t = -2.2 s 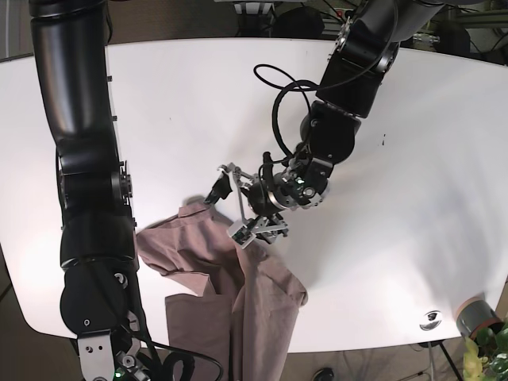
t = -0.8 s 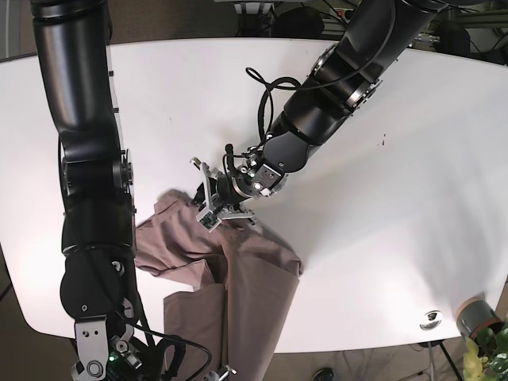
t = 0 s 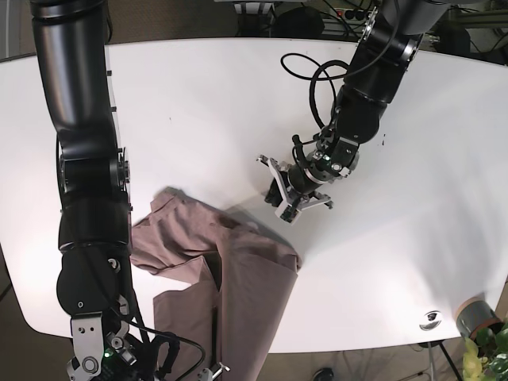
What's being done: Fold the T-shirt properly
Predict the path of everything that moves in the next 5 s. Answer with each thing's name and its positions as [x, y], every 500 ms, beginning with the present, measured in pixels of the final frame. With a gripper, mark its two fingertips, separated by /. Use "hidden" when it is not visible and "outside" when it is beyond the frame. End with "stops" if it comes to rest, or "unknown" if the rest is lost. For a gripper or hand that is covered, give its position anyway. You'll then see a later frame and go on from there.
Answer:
mauve T-shirt: [216, 287] [217, 287] [218, 287] [219, 286] [229, 283] [254, 279] [281, 278] [306, 337] [273, 279] [282, 232] [283, 197]
robot's left gripper: [272, 202]/[265, 197] [222, 230]/[199, 209] [233, 241]/[207, 218] [228, 229]/[207, 210] [251, 219]/[250, 219] [350, 209]/[349, 209] [404, 260]/[403, 259] [452, 319]/[451, 319] [433, 251]/[432, 251] [432, 187]/[431, 186] [441, 156]/[423, 154]
robot's right gripper: outside outside outside outside outside outside outside outside [122, 331]/[119, 332] [125, 231]/[122, 232] [133, 179]/[130, 180]

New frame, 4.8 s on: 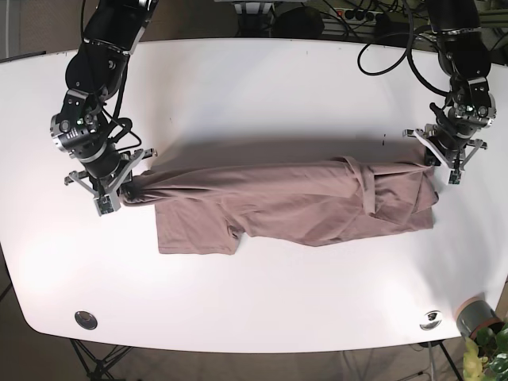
mauve T-shirt: [287, 203] [281, 193] stops
robot's left gripper: [435, 164]/[430, 163] [464, 157]/[445, 156] [468, 187]/[449, 185] [471, 198]/[453, 198] [465, 201]/[446, 200] [462, 196]/[444, 195] [462, 197]/[444, 196] [488, 218]/[457, 228] [454, 231]/[425, 239] [441, 220]/[413, 227] [435, 224]/[421, 228]
robot's right gripper: [129, 194]/[126, 195] [141, 157]/[132, 159] [157, 153]/[116, 162] [131, 183]/[89, 187] [164, 213]/[127, 219] [178, 210]/[144, 214] [195, 209]/[167, 214] [186, 209]/[184, 209] stops

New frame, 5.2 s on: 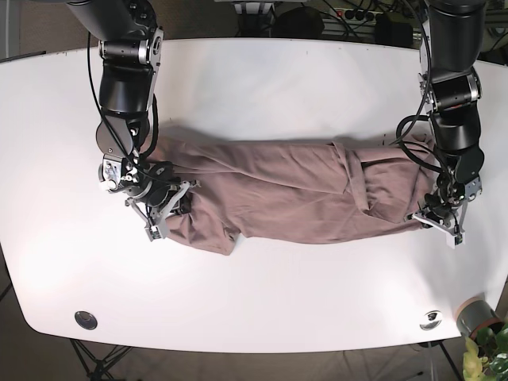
mauve T-shirt: [282, 190] [283, 191] [279, 225] [282, 264] [288, 305] [288, 331] [276, 288] [274, 241] [270, 222] [273, 208] [273, 208]
robot's left gripper: [429, 225]/[426, 225] [436, 241]/[435, 241] [457, 290]/[456, 290] [478, 372]/[477, 372] outside outside [476, 291]/[475, 292] [442, 202]/[441, 202] [453, 145]/[452, 145] [445, 133]/[444, 133] [446, 134]/[445, 134]
robot's right gripper: [185, 209]/[184, 209] [176, 222]/[174, 223] [151, 269]/[149, 269] [111, 364]/[109, 365] outside outside [100, 266]/[98, 267] [120, 193]/[118, 194] [113, 125]/[111, 125] [126, 125]/[118, 126] [142, 155]/[112, 157]

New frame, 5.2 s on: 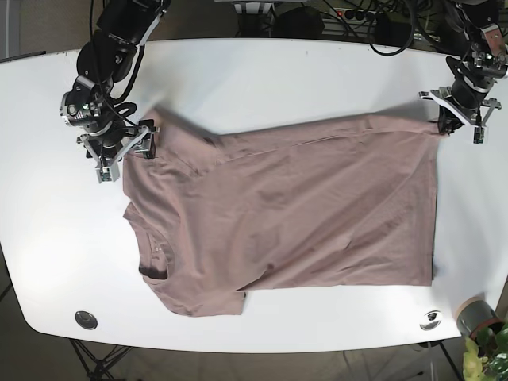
mauve T-shirt: [273, 208] [274, 207] [270, 192] [265, 170] [262, 164] stops
robot's left gripper: [446, 134]/[445, 134] [446, 134]/[445, 134] [446, 133]/[445, 133] [449, 106]/[448, 106] [458, 108]/[434, 106] [466, 149]/[441, 148] [455, 196]/[431, 195] [451, 207]/[425, 205] [450, 200]/[425, 198] [459, 213]/[433, 212] [452, 247]/[429, 249]
robot's right gripper: [149, 157]/[120, 158] [143, 163]/[141, 163] [130, 135]/[128, 136] [126, 94]/[124, 94] [140, 92]/[112, 92] [126, 138]/[91, 140] [129, 194]/[96, 199] [130, 243]/[101, 245] [142, 237]/[115, 238] [148, 230]/[131, 229] [141, 228]/[139, 228]

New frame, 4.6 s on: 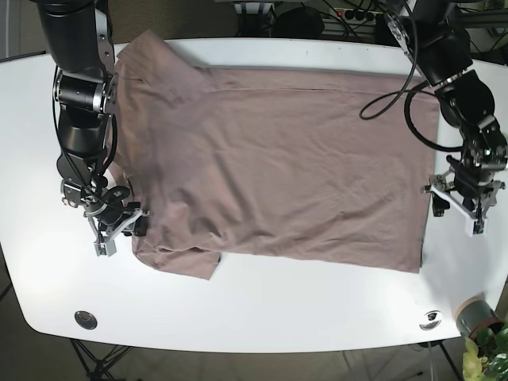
mauve T-shirt: [263, 164] [263, 164] [263, 164] [263, 164] [263, 164] [264, 164] [264, 170] [263, 259] [263, 347] [258, 337] [247, 266]
robot's left gripper: [462, 221]/[437, 222] [442, 249]/[420, 251] [444, 236]/[423, 241] [441, 227]/[416, 233] [420, 235]/[395, 241] [403, 236]/[403, 236] [411, 262]/[410, 262] [424, 329]/[423, 329] outside [457, 378]/[456, 378] [429, 283]/[428, 283]
robot's right gripper: [145, 229]/[135, 229] [142, 228]/[140, 228] [141, 228]/[139, 228] [141, 228]/[139, 228] [139, 228]/[137, 228] [140, 228]/[138, 228] [136, 241]/[134, 241] [104, 309]/[102, 309] outside outside [83, 254]/[80, 255]

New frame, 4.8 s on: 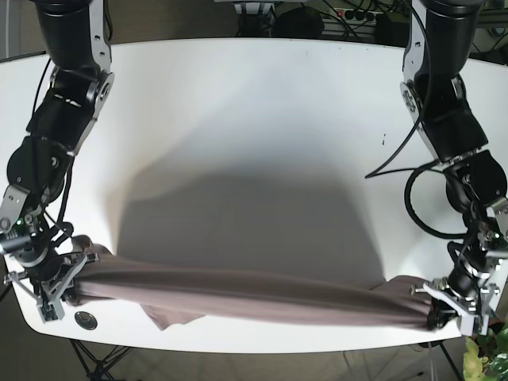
mauve T-shirt: [246, 294] [248, 224] [249, 206] [251, 188] [252, 169] [252, 157] [252, 157] [252, 157] [252, 156] [257, 146] [274, 130]
robot's left gripper: [434, 321]/[433, 321] [426, 235]/[425, 235] [423, 195]/[422, 195] [427, 164]/[426, 163] [430, 142]/[429, 141] [449, 128]/[425, 122] [448, 159]/[423, 150] [442, 143]/[419, 135] [440, 131]/[417, 123] [440, 115]/[422, 109] [460, 96]/[442, 91]
robot's right gripper: [72, 297]/[70, 298] [89, 217]/[86, 218] [105, 165]/[103, 165] [101, 130]/[99, 130] [114, 101]/[109, 101] [135, 75]/[106, 78] [117, 90]/[88, 92] [123, 93]/[102, 95] [123, 78]/[111, 78] [108, 65]/[106, 65] [113, 64]/[101, 65]

